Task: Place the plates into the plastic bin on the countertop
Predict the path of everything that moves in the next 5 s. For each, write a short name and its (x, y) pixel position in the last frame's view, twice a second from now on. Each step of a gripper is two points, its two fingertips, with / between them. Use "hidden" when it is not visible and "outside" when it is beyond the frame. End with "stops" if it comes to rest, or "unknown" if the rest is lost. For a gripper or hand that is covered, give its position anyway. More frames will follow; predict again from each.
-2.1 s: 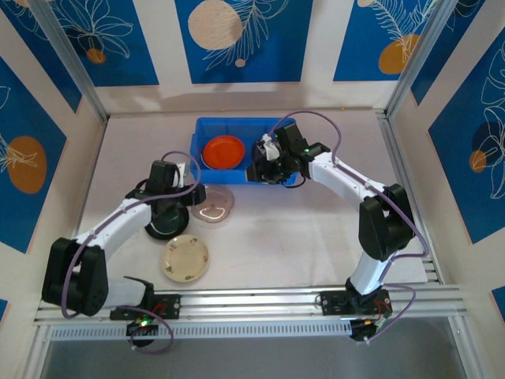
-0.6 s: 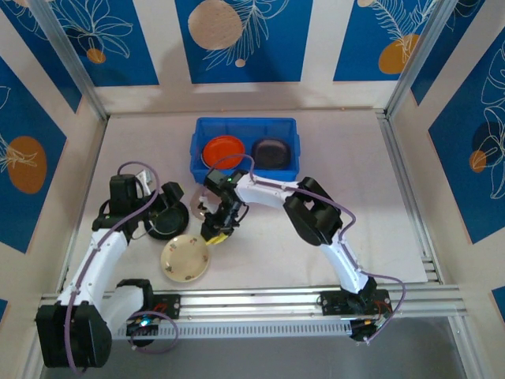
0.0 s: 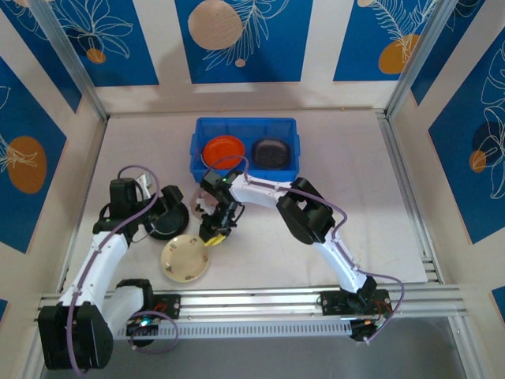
cream patterned plate: (185, 258) (184, 258) (184, 258) (190, 254) (209, 217) (224, 186) (228, 176) (228, 161) (226, 134) (225, 142) (223, 147)
robot's left gripper: (165, 206)/(180, 194) (163, 207)/(179, 195) (164, 208)/(179, 196) (165, 208)/(180, 196) (169, 197)/(184, 187) (199, 182)/(208, 178) (209, 172)/(210, 171) (196, 176)/(213, 167) (184, 172)/(202, 163) (182, 177)/(200, 168) (182, 179)/(200, 170)
robot's right gripper: (206, 245)/(212, 244) (203, 246)/(208, 245) (206, 248)/(207, 247) (210, 247)/(211, 247) (228, 214)/(229, 214) (248, 185)/(248, 185) (248, 173)/(251, 174) (250, 160)/(250, 160) (243, 134)/(243, 134) (241, 145)/(241, 145) (235, 150)/(238, 151)

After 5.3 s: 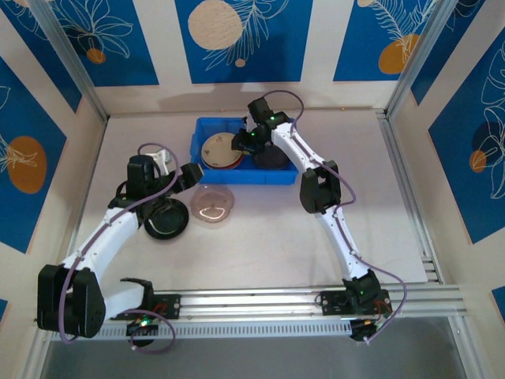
translucent pink plate: (212, 203) (212, 203) (212, 203) (212, 203) (212, 203) (212, 203) (212, 203) (212, 203) (210, 203) (209, 199) (214, 191)
robot's right gripper: (234, 150)/(241, 152) (237, 148)/(246, 148) (240, 152)/(248, 153) (250, 155)/(261, 160) (243, 190)/(251, 195) (233, 197)/(241, 202) (227, 209)/(233, 213) (228, 213)/(234, 217) (228, 212)/(230, 214) (229, 212)/(229, 213) (235, 197)/(236, 197)

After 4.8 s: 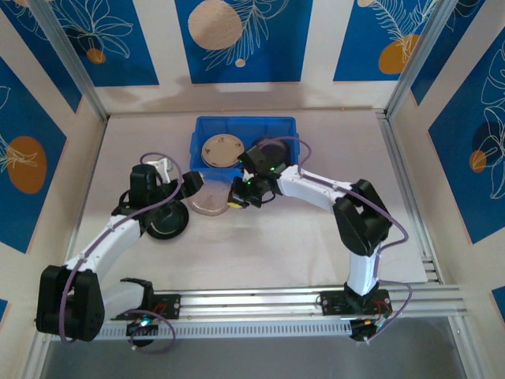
translucent pink plate: (210, 195) (218, 186) (220, 181) (222, 173) (233, 153) (260, 139) (270, 145) (271, 148) stops
robot's left gripper: (182, 185)/(200, 178) (188, 177)/(198, 172) (194, 172)/(198, 170) (200, 170)/(200, 169) (211, 144)/(211, 144) (244, 134)/(244, 133) (251, 139)/(251, 139) (253, 141)/(254, 141) (250, 140)/(261, 136) (243, 140)/(259, 136) (222, 154)/(240, 151)
robot's right gripper: (231, 203)/(232, 203) (239, 197)/(239, 197) (243, 190)/(243, 190) (244, 183)/(244, 183) (279, 152)/(288, 158) (298, 151)/(307, 159) (306, 153)/(314, 161) (305, 154)/(313, 162) (301, 156)/(309, 163) (288, 159)/(297, 166) (239, 177)/(250, 180)

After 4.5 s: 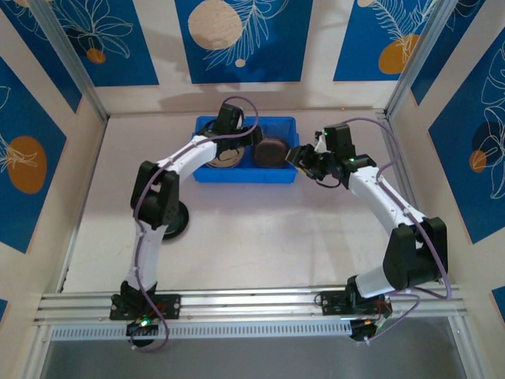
round black plate: (166, 219) (166, 219) (166, 219) (166, 219) (166, 219) (166, 219) (166, 219) (167, 218) (168, 218) (181, 208) (213, 183)
robot's left gripper: (243, 140)/(259, 137) (222, 154)/(240, 151) (197, 175)/(215, 170) (162, 194)/(178, 183) (155, 200)/(169, 188) (155, 204)/(169, 192) (156, 206)/(169, 194) (157, 209)/(170, 197) (156, 207)/(170, 196) (148, 185)/(164, 175) (167, 172)/(177, 165)
robot's right gripper: (289, 159)/(297, 166) (240, 176)/(250, 180) (216, 194)/(230, 194) (197, 206)/(206, 205) (186, 211)/(193, 211) (187, 217)/(194, 217) (188, 219)/(194, 219) (186, 217)/(188, 217) (189, 218)/(189, 218) (199, 206)/(200, 206) (242, 184)/(242, 184)

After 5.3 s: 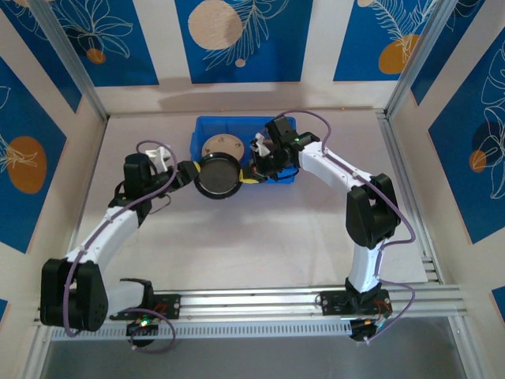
round black plate: (219, 175) (219, 168) (220, 167) (226, 145) (224, 142) (223, 141) (223, 148) stops
robot's left gripper: (190, 172)/(198, 167) (201, 167)/(201, 167) (202, 167)/(205, 165) (187, 171)/(204, 162) (184, 173)/(203, 165) (184, 175)/(203, 166) (183, 175)/(203, 166) (183, 175)/(203, 166) (183, 174)/(203, 166) stops
robot's right gripper: (242, 180)/(242, 180) (240, 172)/(242, 173) (239, 165)/(240, 165) (244, 146)/(244, 146) (240, 143)/(241, 144) (239, 142)/(239, 142) (236, 145)/(241, 148) (235, 147)/(243, 149) (236, 150)/(244, 151) (237, 150)/(246, 151) (247, 136)/(257, 136)

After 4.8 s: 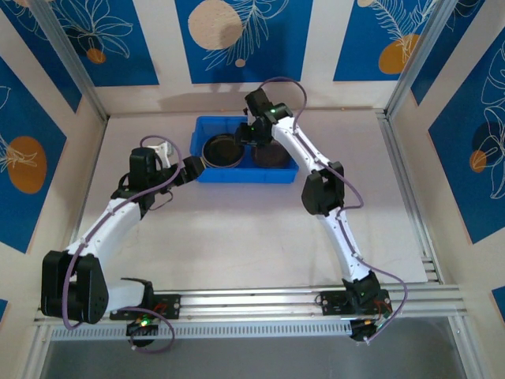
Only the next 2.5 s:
robot's left gripper: (183, 172)/(202, 164) (176, 165)/(199, 158) (164, 174)/(193, 175) (148, 182)/(178, 182) (138, 190)/(166, 187) (145, 183)/(173, 182)
robot's right gripper: (240, 142)/(250, 143) (262, 137)/(289, 136) (317, 175)/(346, 173) (319, 181)/(346, 180) (323, 175)/(348, 175) (322, 176)/(348, 176)

